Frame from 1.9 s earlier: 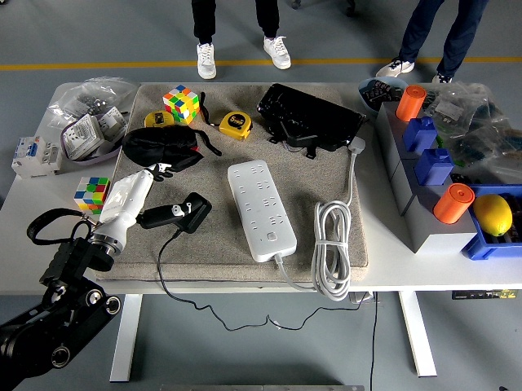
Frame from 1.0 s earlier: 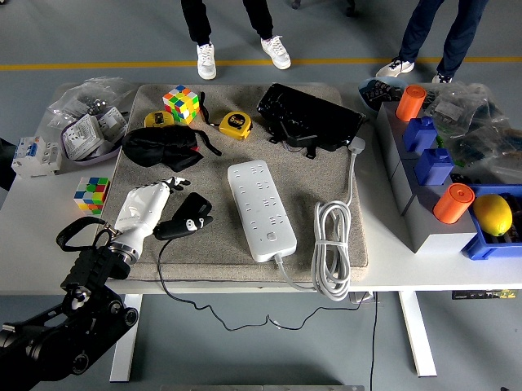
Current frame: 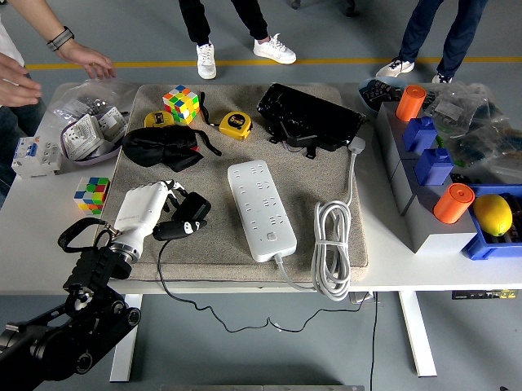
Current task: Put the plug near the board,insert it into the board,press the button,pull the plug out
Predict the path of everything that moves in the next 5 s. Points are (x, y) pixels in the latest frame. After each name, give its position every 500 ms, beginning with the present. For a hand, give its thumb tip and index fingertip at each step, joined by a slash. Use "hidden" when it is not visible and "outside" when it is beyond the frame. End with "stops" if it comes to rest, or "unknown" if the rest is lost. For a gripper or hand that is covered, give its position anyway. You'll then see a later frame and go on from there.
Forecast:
black power adapter plug: (192, 212) (194, 211) (213, 205) (241, 196) (247, 198) (245, 200) (237, 201) (233, 204) (232, 204) (231, 204) (230, 201)
left robot hand: (207, 222)/(188, 196) (208, 222)/(193, 195) (226, 219)/(214, 188) (250, 213)/(245, 178) (255, 216)/(254, 181) (252, 217)/(253, 183) (244, 216)/(244, 184) (239, 219)/(241, 187) (238, 220)/(240, 187) (237, 219)/(237, 187) (235, 217)/(236, 184)
human hand on the right: (27, 72)/(42, 86) (187, 119)/(215, 139) (224, 130)/(259, 153) (228, 132)/(262, 154) stops

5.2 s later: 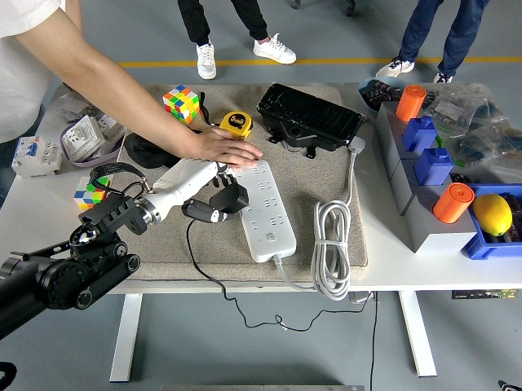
left robot hand: (234, 216)/(236, 182) (237, 225)/(242, 190) (235, 225)/(242, 190) (236, 225)/(242, 189) (247, 218)/(246, 176) (252, 199)/(245, 158) (242, 215)/(230, 183) (240, 230)/(233, 197) (245, 231)/(237, 198) (254, 228)/(246, 195) (262, 228)/(256, 193)

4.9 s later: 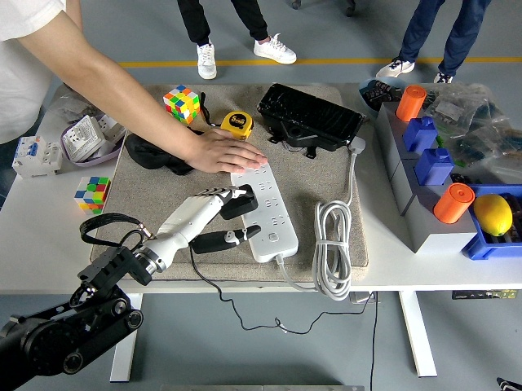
left robot hand: (261, 228)/(254, 194) (268, 226)/(261, 191) (272, 228)/(266, 194) (281, 226)/(275, 195) (281, 221)/(274, 191) (285, 209)/(280, 178) (304, 237)/(297, 202) (286, 269)/(298, 227) (269, 279)/(289, 235) (261, 281)/(280, 237) (257, 282)/(278, 238)

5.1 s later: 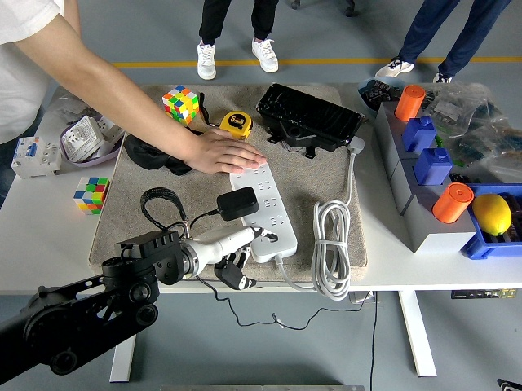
left robot hand: (256, 283)/(277, 239) (271, 270)/(288, 224) (284, 208)/(283, 173) (254, 173)/(252, 153) (249, 173)/(245, 148) (266, 183)/(262, 151) (282, 235)/(288, 193) (271, 269)/(287, 229) (265, 275)/(280, 237) stops

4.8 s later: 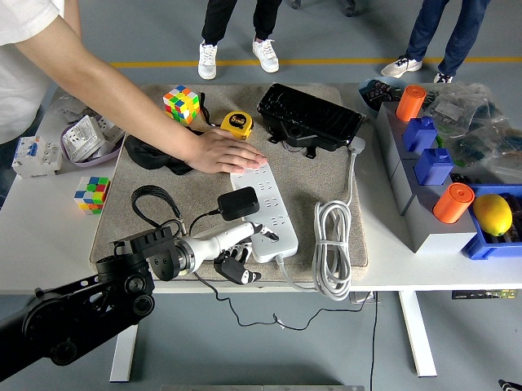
black power adapter plug: (238, 204) (238, 204) (238, 204) (238, 204) (238, 204) (238, 204) (238, 204) (238, 204) (239, 203) (239, 201) (237, 190)
left robot hand: (261, 275)/(279, 239) (260, 277)/(278, 239) (278, 245)/(290, 206) (285, 213)/(278, 178) (275, 215)/(268, 163) (262, 213)/(251, 166) (256, 216)/(246, 173) (253, 216)/(245, 182) (250, 218)/(246, 186) (251, 215)/(247, 184) (250, 204)/(243, 173)

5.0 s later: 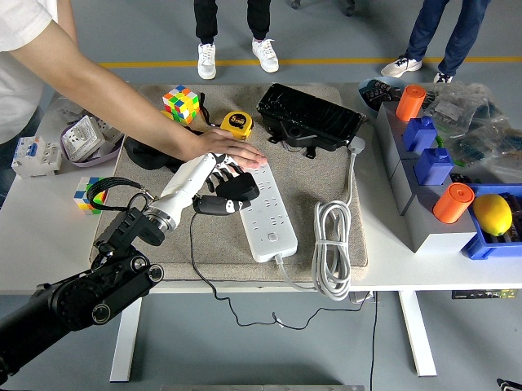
black power adapter plug: (237, 190) (201, 183) (184, 190) (184, 196) (184, 200) stops
left robot hand: (250, 204)/(243, 173) (215, 196)/(206, 165) (197, 202)/(188, 173) (198, 208)/(190, 178) (203, 204)/(191, 170) (197, 180)/(178, 149) (159, 140)/(135, 114) (146, 144)/(123, 122) (141, 163)/(119, 144) (143, 180)/(122, 163) (137, 176)/(117, 158)
human hand on the right: (230, 134)/(263, 156) (228, 122)/(244, 139) (36, 72)/(54, 83) outside outside outside outside outside outside outside outside
human hand on the left: outside outside (103, 65)/(97, 80) (47, 63)/(55, 63) outside outside outside outside outside outside outside

